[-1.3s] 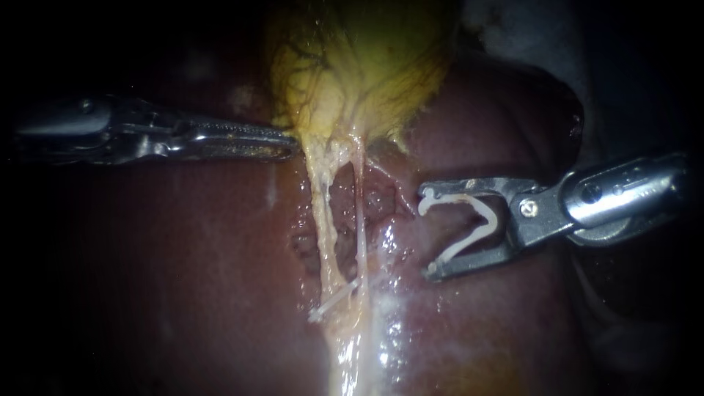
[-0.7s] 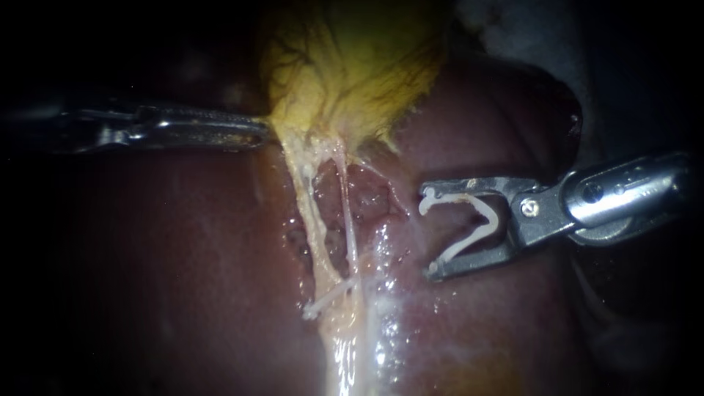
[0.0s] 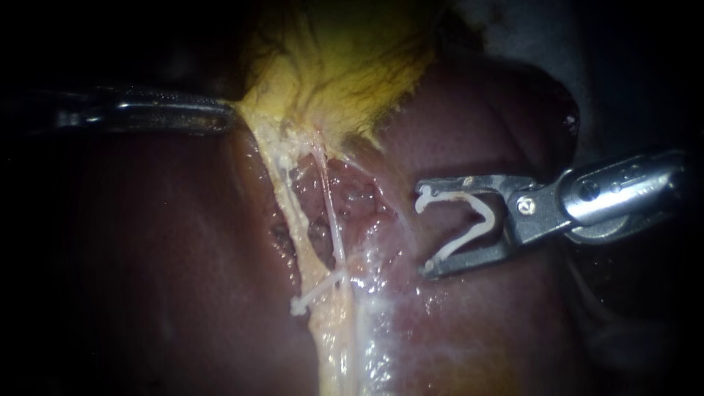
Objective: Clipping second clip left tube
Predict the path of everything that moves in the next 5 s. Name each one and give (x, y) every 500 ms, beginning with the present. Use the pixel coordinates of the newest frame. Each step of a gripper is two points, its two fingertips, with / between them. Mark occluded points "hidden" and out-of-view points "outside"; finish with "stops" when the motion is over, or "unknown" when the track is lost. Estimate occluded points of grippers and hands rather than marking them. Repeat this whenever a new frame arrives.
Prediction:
white surgical clip: (454, 225) (433, 227) (399, 239) (366, 253) (355, 258) (349, 262) (333, 278) (317, 293) (305, 298) (299, 289) (298, 286)
white surgical clip: (319, 290) (319, 290) (319, 290) (319, 290) (318, 292) (315, 296) (311, 302) (307, 308) (304, 312) stops
right gripper: (417, 186)/(424, 274) (396, 187)/(401, 275) (362, 204)/(366, 288) (332, 223)/(336, 302) (323, 230)/(327, 301) (317, 237)/(321, 301) (298, 256)/(307, 318) (280, 275)/(293, 334) (266, 289)/(279, 335) (262, 293)/(267, 316) (261, 291)/(266, 314)

